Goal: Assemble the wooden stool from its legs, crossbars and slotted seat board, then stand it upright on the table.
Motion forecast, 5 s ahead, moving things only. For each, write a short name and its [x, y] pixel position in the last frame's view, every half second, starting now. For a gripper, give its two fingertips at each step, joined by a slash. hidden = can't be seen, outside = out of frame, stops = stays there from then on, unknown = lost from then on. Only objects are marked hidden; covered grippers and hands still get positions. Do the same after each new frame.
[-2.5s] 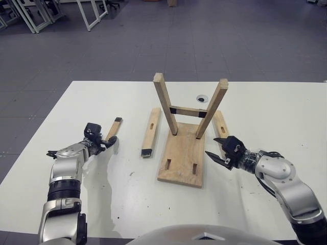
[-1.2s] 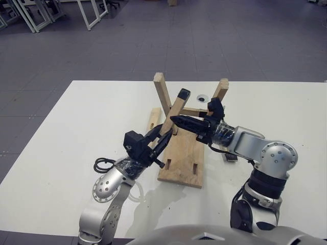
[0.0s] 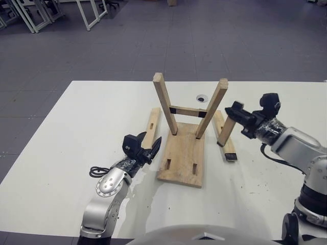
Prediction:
short wooden crossbar with black ends: [228, 126] [234, 116] [234, 122] [238, 123] [242, 124] [244, 124] [244, 123] [243, 123] [243, 117] [249, 85] [232, 88]
slotted wooden leg: [224, 134] [225, 135] [228, 137] [233, 139] [237, 141] [239, 140] [238, 139] [237, 139] [232, 133] [211, 105] [187, 109]
left gripper: [146, 132]/[161, 137] [146, 133]/[161, 137] [148, 133]/[162, 137] [149, 133]/[164, 137] [150, 133]/[165, 137] [152, 133]/[167, 137] [152, 132]/[167, 136] [151, 132]/[166, 137] [154, 132]/[167, 136] [171, 127]/[177, 131] [177, 125]/[181, 128]
right gripper: [225, 109]/[235, 101] [234, 102]/[240, 98] [234, 109]/[240, 107] [243, 94]/[254, 93] [253, 80]/[268, 79] [255, 61]/[271, 62] [244, 96]/[257, 96] [239, 125]/[252, 124] [234, 147]/[246, 144] [227, 137]/[237, 132] [211, 145]/[219, 137]

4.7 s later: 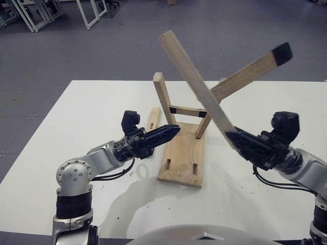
short wooden crossbar with black ends: [251, 73] [219, 98] [177, 82] [168, 105] [178, 120] [197, 140] [207, 151] [212, 153] [212, 153] [212, 159] [212, 160]
slotted wooden leg: [202, 94] [178, 119] [151, 112] [139, 122] [148, 134] [168, 148] [175, 150] [181, 150] [181, 148] [179, 157] [178, 158]
wooden seat board with two braced legs: [186, 136] [186, 136] [186, 136] [186, 136] [195, 138] [197, 138] [200, 134] [203, 131] [203, 131] [200, 135] [199, 136]
left gripper: [178, 126]/[180, 129] [177, 124]/[182, 128] [155, 102]/[159, 103] [150, 114]/[155, 121] [159, 125]/[163, 135] [179, 140]/[183, 152] [188, 145]/[189, 160] [194, 145]/[194, 160] [194, 144]/[194, 159] [170, 151]/[172, 170] [154, 146]/[162, 156]
right gripper: [225, 133]/[233, 127] [203, 153]/[209, 143] [224, 134]/[221, 127] [194, 166]/[205, 156] [211, 168]/[221, 156] [213, 165]/[223, 153] [213, 163]/[223, 152] [213, 159]/[224, 149] [212, 158]/[223, 149] [211, 157]/[222, 148] [214, 152]/[226, 145]

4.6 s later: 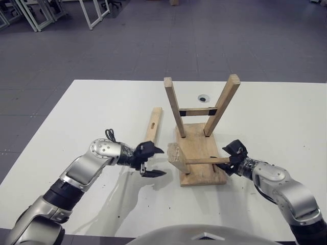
short wooden crossbar with black ends: [213, 161] [212, 160] [212, 160] [212, 161] [212, 161] [212, 161] [212, 161] [209, 158] [204, 153] [204, 158] [202, 160]
slotted wooden leg: [179, 159] [178, 158] [178, 158] [178, 159] [177, 159] [177, 159] [177, 159] [175, 154] [172, 146] [170, 151] [169, 152]
slotted wooden leg: [151, 132] [152, 132] [165, 118] [186, 96] [208, 73] [232, 72] [261, 75] [267, 92] [258, 117] [251, 135] [253, 155]
left gripper: [165, 153]/[167, 173] [151, 145]/[161, 152] [152, 135]/[164, 137] [161, 123]/[173, 127] [170, 112]/[181, 117] [169, 127]/[180, 137] [164, 153]/[176, 169] [160, 159]/[173, 177] [156, 152]/[171, 167] [155, 153]/[171, 168] [154, 154]/[169, 169]
right gripper: [211, 157]/[222, 148] [215, 151]/[227, 144] [210, 133]/[220, 129] [200, 107]/[205, 107] [190, 81]/[190, 85] [207, 75]/[205, 79] [235, 78]/[233, 80] [241, 95]/[241, 94] [232, 123]/[234, 116] [226, 143]/[229, 132] [229, 163]/[231, 149]

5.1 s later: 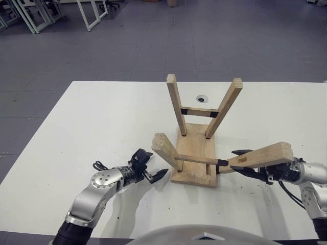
short wooden crossbar with black ends: [202, 160] [199, 160] [195, 160] [194, 158] [193, 157] [190, 146] [185, 129] [186, 128] [185, 131] [183, 130] [182, 130]
slotted wooden leg: [168, 152] [166, 150] [163, 148] [162, 147] [162, 145] [163, 135] [162, 116] [163, 115] [160, 120] [157, 121] [156, 121]
slotted wooden leg: [254, 159] [250, 163] [246, 167] [239, 164] [231, 161] [221, 151] [209, 134] [210, 133] [211, 134] [210, 130] [209, 129]
wooden seat board with two braced legs: [197, 136] [197, 136] [197, 136] [196, 135] [196, 135] [197, 129] [199, 118] [199, 117] [194, 118] [187, 116] [186, 115]
left gripper: [153, 154]/[169, 169] [153, 153]/[168, 168] [152, 153]/[167, 168] [152, 152]/[167, 167] [152, 153]/[168, 166] [155, 149]/[172, 161] [152, 136]/[170, 145] [129, 116]/[145, 122] [155, 125]/[165, 132] [159, 147]/[168, 157] [155, 152]/[164, 162]
right gripper: [230, 166]/[231, 152] [224, 169]/[226, 154] [218, 172]/[221, 157] [212, 171]/[215, 155] [206, 169]/[209, 154] [199, 159]/[203, 145] [191, 140]/[197, 129] [192, 140]/[198, 128] [193, 142]/[197, 130] [193, 142]/[196, 128] [221, 145]/[223, 125]

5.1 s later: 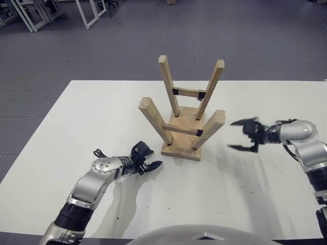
short wooden crossbar with black ends: [182, 130] [183, 130] [182, 127] [182, 126] [182, 126] [183, 125] [181, 124] [160, 122] [139, 120] [138, 115] [144, 117]
slotted wooden leg: [156, 121] [157, 121] [158, 117] [157, 116] [157, 116] [158, 117] [156, 117] [141, 110] [126, 103] [125, 99] [128, 102]
slotted wooden leg: [209, 129] [210, 129] [208, 127] [208, 127] [208, 127] [209, 125] [206, 121] [175, 126] [144, 131] [146, 126] [158, 124]
wooden seat board with two braced legs: [186, 115] [186, 115] [186, 114] [188, 113] [188, 113] [187, 113] [182, 111] [177, 114] [172, 117] [172, 113] [171, 111]
left gripper: [154, 152]/[163, 162] [160, 155]/[168, 166] [162, 156]/[171, 166] [133, 119]/[147, 126] [135, 18]/[153, 17] [133, 12]/[151, 13] [153, 67]/[168, 72] [142, 88]/[155, 98] [131, 110]/[142, 125] [137, 120]/[144, 130] [143, 122]/[149, 133]
right gripper: [227, 145]/[230, 125] [201, 56]/[229, 52] [182, 93]/[206, 89] [239, 71]/[263, 73] [209, 136]/[228, 132] [208, 134]/[227, 130] [211, 130]/[230, 126] [216, 122]/[233, 113] [222, 114]/[236, 101] [224, 109]/[236, 94] [225, 112]/[238, 97]

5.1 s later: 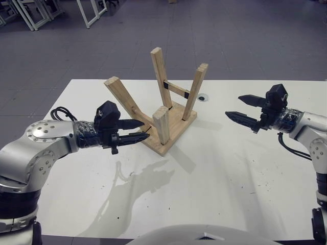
short wooden crossbar with black ends: [146, 118] [145, 117] [146, 117] [148, 119] [153, 122] [158, 127] [157, 132] [152, 134] [150, 133] [154, 128] [153, 122]
slotted wooden leg: [128, 104] [127, 102] [133, 100] [143, 102] [155, 106] [160, 126] [159, 143] [154, 147] [153, 146] [156, 143] [155, 137]
slotted wooden leg: [161, 125] [160, 124] [154, 129] [146, 133] [145, 138] [148, 132] [149, 126] [145, 126] [142, 125] [147, 120] [149, 113]
wooden seat board with two braced legs: [171, 111] [170, 110] [178, 115] [184, 125] [191, 137] [194, 152] [193, 158] [189, 152] [186, 150] [188, 147] [189, 142]
left gripper: [145, 124]/[150, 135] [154, 110]/[166, 123] [161, 113]/[167, 123] [157, 119]/[157, 129] [156, 123]/[156, 133] [156, 113]/[157, 114] [148, 104]/[150, 97] [127, 120]/[131, 119] [127, 151]/[131, 166] [145, 154]/[150, 168] [142, 144]/[146, 153]
right gripper: [225, 113]/[238, 97] [224, 114]/[237, 99] [225, 120]/[236, 104] [217, 130]/[223, 107] [209, 139]/[208, 126] [208, 122]/[206, 123] [213, 105]/[213, 114] [229, 121]/[230, 122] [234, 159]/[235, 146] [219, 166]/[222, 151] [221, 149]/[225, 141]

